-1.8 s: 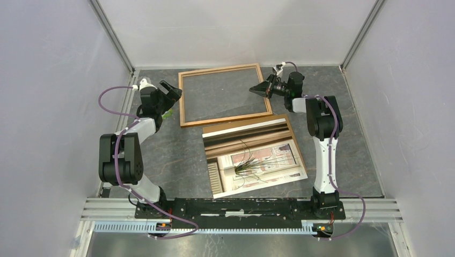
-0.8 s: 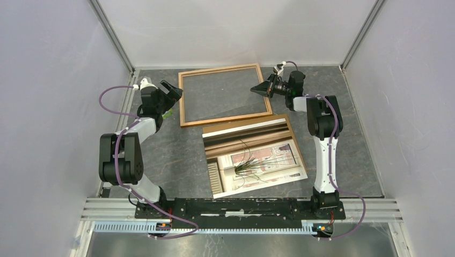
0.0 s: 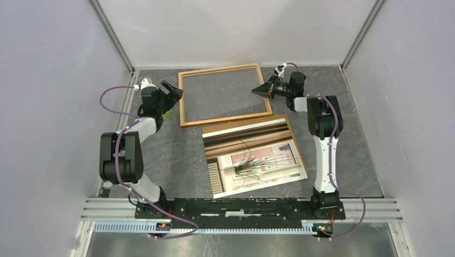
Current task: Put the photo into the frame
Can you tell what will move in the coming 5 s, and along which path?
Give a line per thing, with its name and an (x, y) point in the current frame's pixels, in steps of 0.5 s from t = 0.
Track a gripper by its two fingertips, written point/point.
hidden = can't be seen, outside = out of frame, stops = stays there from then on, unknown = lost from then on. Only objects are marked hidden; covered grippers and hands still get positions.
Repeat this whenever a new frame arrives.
robot's left gripper: (170, 102)/(182, 91) (171, 101)/(182, 90) (178, 107)/(188, 96) (180, 106)/(190, 95) stops
robot's right gripper: (253, 91)/(253, 91) (253, 91)/(253, 91) (253, 91)/(253, 92) (250, 93)/(250, 96) (248, 94)/(255, 100) (251, 99)/(258, 105) (243, 103)/(247, 107) (242, 106)/(242, 106) (240, 101)/(240, 101) stops

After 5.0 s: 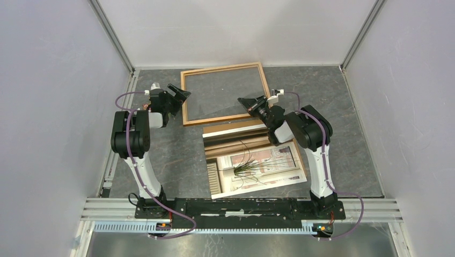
robot's right gripper: (239, 99)/(239, 99) (238, 97)/(238, 97) (238, 96)/(238, 96) (238, 98)/(238, 98) (236, 98)/(240, 103) (236, 100)/(245, 109) (252, 97)/(267, 106) (263, 86)/(278, 84) (251, 75)/(262, 74) stops

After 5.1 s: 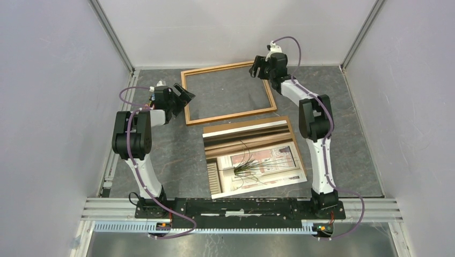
wooden picture frame: (227, 92) (227, 92) (227, 92) (228, 93) (228, 95) (229, 97) (229, 97) (229, 97) (229, 97) (236, 96) (238, 95)
robot's left gripper: (185, 107)/(194, 96) (184, 106)/(195, 96) (185, 106)/(196, 96) (185, 106)/(196, 96) (185, 106)/(196, 96) (185, 106)/(196, 96) (185, 106)/(196, 96) (185, 106)/(196, 96) (185, 106)/(196, 96) (193, 105)/(202, 93) (184, 124)/(196, 112)
robot's right gripper: (250, 70)/(263, 71) (253, 62)/(267, 63) (266, 74)/(276, 75) (262, 86)/(270, 87) (265, 94)/(275, 96) (266, 71)/(275, 71) (260, 70)/(267, 71) (260, 74)/(266, 74) (262, 68)/(279, 69) (278, 119)/(296, 119) (275, 146)/(293, 142)

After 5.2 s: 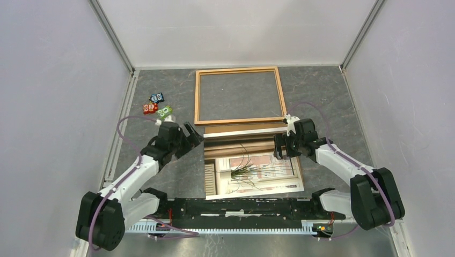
photo of a plant: (251, 163) (251, 163) (250, 162) (251, 162) (247, 159) (243, 155) (243, 155) (235, 145) (222, 111) (231, 76) (237, 94)
robot's left gripper: (190, 149)/(204, 140) (202, 146)/(215, 138) (204, 143)/(215, 134) (207, 141)/(214, 135) (208, 137)/(208, 137) (203, 129)/(203, 129) (200, 132)/(200, 132) (191, 128)/(201, 120) (103, 104)/(122, 93) (140, 105)/(162, 98) (158, 109)/(178, 103)
robot's right gripper: (274, 154)/(291, 150) (271, 151)/(288, 146) (267, 147)/(283, 142) (266, 146)/(281, 141) (265, 154)/(282, 146) (223, 180)/(234, 159) (206, 192)/(215, 175) (218, 173)/(218, 173) (197, 120)/(197, 120) (258, 75)/(258, 75) (269, 100)/(269, 100)

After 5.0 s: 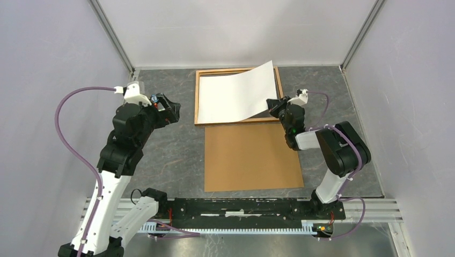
brown backing board: (252, 157) (252, 157) (252, 157) (252, 157) (251, 156) (250, 156) (250, 155) (248, 136) (250, 108) (250, 82) (241, 68)
robot's left gripper: (158, 109)/(178, 103) (162, 110)/(182, 105) (166, 118)/(186, 113) (190, 148)/(206, 140) (198, 145)/(212, 136) (206, 135)/(219, 126) (205, 129)/(218, 120) (203, 109)/(215, 100) (200, 88)/(213, 78) (197, 71)/(210, 58) (194, 53)/(207, 40)
robot's right gripper: (269, 99)/(269, 99) (265, 95)/(265, 95) (264, 91)/(280, 96) (283, 137)/(302, 136) (283, 132)/(299, 133) (279, 127)/(294, 128) (281, 128)/(295, 129) (284, 108)/(298, 111) (287, 78)/(302, 80) (289, 52)/(305, 54) (280, 40)/(295, 43)

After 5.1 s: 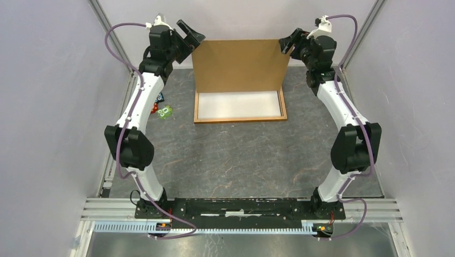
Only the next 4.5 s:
brown backing board: (240, 66) (239, 58) (239, 57) (240, 61) (238, 74) (238, 90) (239, 105) (239, 113) stops
robot's left gripper: (194, 50)/(206, 37) (193, 42)/(204, 30) (195, 45)/(206, 33) (195, 49)/(206, 37) (194, 68)/(203, 56) (193, 93)/(203, 81) (194, 114)/(205, 103) (195, 128)/(207, 117) (190, 135)/(203, 123) (195, 136)/(209, 126)
robot's right gripper: (279, 40)/(293, 43) (275, 36)/(288, 38) (274, 32)/(288, 34) (275, 38)/(289, 39) (278, 58)/(291, 62) (277, 94)/(290, 100) (275, 108)/(289, 113) (272, 128)/(286, 132) (273, 129)/(287, 131) (270, 131)/(284, 131)

